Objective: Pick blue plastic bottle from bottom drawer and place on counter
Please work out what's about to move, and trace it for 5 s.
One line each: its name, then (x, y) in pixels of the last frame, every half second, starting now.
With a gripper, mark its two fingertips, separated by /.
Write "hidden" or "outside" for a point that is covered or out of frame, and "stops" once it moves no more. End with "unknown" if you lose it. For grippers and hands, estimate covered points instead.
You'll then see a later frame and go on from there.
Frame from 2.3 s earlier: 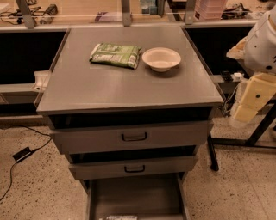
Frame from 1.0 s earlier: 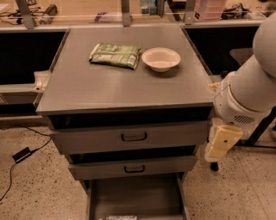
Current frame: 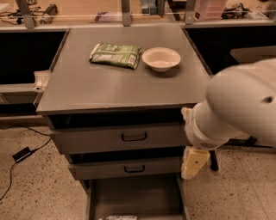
robot gripper: (182, 110)/(185, 177) (166, 144)/(172, 205) (160, 164)/(169, 218) (147, 175)/(158, 218) (133, 186)/(147, 218) (132, 187)/(144, 218) (129, 183)/(142, 218) (127, 179)/(140, 218) (128, 183)/(135, 218) (136, 195)/(139, 216) (143, 199)/(144, 218)

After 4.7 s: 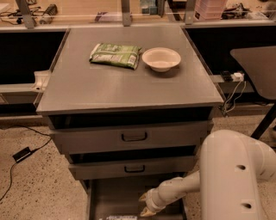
robot gripper: (139, 199)/(141, 215) (142, 198)/(144, 218) (141, 196)/(142, 218) (135, 198)/(136, 218) (130, 199)/(133, 218) (128, 198)/(132, 218) (126, 198)/(130, 218) (124, 199)/(130, 218) (124, 201)/(131, 218) (123, 204)/(131, 218) (123, 209)/(129, 218)

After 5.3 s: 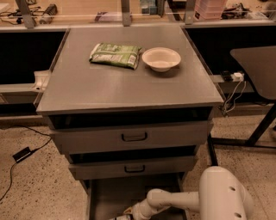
clear plastic bottle with blue-white label: (120, 218) (115, 213) (117, 210) (121, 209) (121, 205) (122, 188) (121, 162) (115, 121) (118, 96) (125, 81) (132, 66)
robot gripper: (123, 212)/(129, 218) (124, 202)/(127, 218) (129, 197)/(131, 218) (134, 195)/(136, 218) (134, 192)/(136, 215) (136, 173)/(140, 197) (137, 146)/(141, 172) (135, 106)/(136, 136) (136, 83)/(137, 112) (139, 69)/(141, 95) (142, 55)/(145, 79)

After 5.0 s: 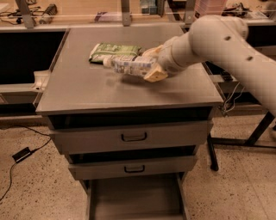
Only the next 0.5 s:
clear plastic bottle with blue-white label: (132, 66) (125, 69)
robot gripper: (142, 55)/(145, 79) (140, 58)/(138, 81)

